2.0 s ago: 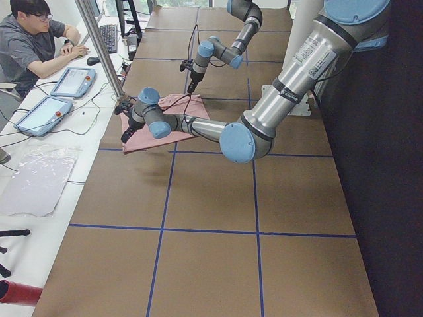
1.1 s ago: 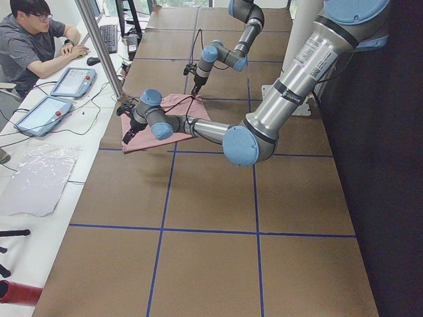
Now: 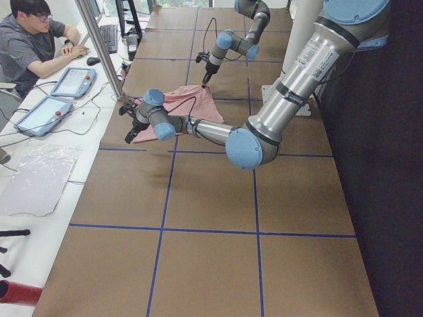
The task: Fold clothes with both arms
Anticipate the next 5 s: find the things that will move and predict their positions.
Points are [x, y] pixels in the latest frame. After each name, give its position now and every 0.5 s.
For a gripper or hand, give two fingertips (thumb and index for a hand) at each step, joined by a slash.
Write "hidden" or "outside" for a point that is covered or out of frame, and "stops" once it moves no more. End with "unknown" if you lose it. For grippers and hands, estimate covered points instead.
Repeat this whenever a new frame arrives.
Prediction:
pink cloth: [177, 113] [186, 109] [195, 106] [201, 103] [201, 103] [201, 103] [201, 103] [201, 103] [202, 103] [202, 102] [209, 100]
hand on the left: [63, 54]/[68, 55] [63, 54]/[68, 55] [63, 54]/[68, 55] [63, 54]/[68, 55] [63, 54]/[68, 55] [63, 54]/[68, 55] [63, 54]/[68, 55] [62, 53]/[66, 55] [60, 52]/[62, 54] stops
robot's left gripper: [129, 142]/[139, 132] [131, 138]/[141, 127] [154, 125]/[162, 113] [203, 118]/[207, 104] [230, 121]/[229, 113] [238, 123]/[237, 116] [241, 125]/[241, 118] [243, 125]/[242, 119] [244, 124]/[243, 121] [244, 121]/[244, 121] [251, 102]/[251, 102]
robot's right gripper: [204, 88]/[204, 87] [230, 83]/[230, 83] [235, 84]/[235, 84] [235, 84]/[235, 84] [235, 83]/[235, 83] [235, 83]/[235, 82] [235, 83]/[235, 82] [235, 83]/[235, 82] [235, 82]/[235, 82] [235, 82]/[235, 82] [236, 75]/[237, 74]

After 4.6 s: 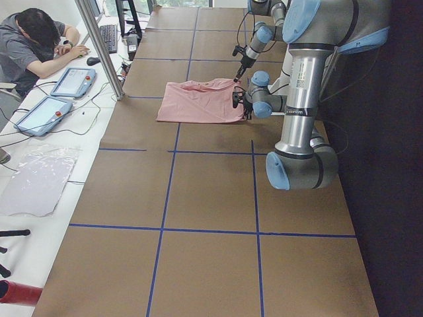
pink cloth: [202, 102] [212, 99] [221, 97] [218, 98] [214, 100] [210, 102] stops
hand on the left: [57, 50]/[57, 54] [60, 51]/[63, 54] [63, 52]/[67, 54] stops
robot's left gripper: [244, 118]/[244, 118] [254, 93]/[254, 93] [253, 81]/[253, 81] [236, 88]/[236, 87] [223, 91]/[223, 91] [193, 104]/[193, 104] [162, 119]/[165, 113] [159, 117]/[168, 107] [147, 131]/[160, 121] [129, 164]/[148, 152] [147, 214]/[164, 195]
robot's right gripper: [235, 82]/[235, 82] [239, 68]/[239, 68] [244, 59]/[244, 59] [228, 64]/[229, 63] [212, 69]/[213, 69] [192, 78]/[193, 77] [170, 79]/[174, 71] [170, 70]/[173, 62] [177, 39]/[176, 31] [186, 12]/[183, 6] [209, 5]/outside

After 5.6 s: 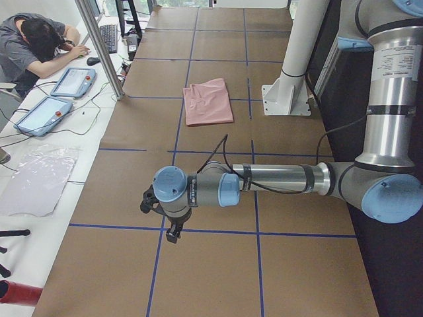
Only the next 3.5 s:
robot's left gripper: [177, 235]/[188, 212] [179, 233]/[189, 209] [176, 228]/[186, 204] stops

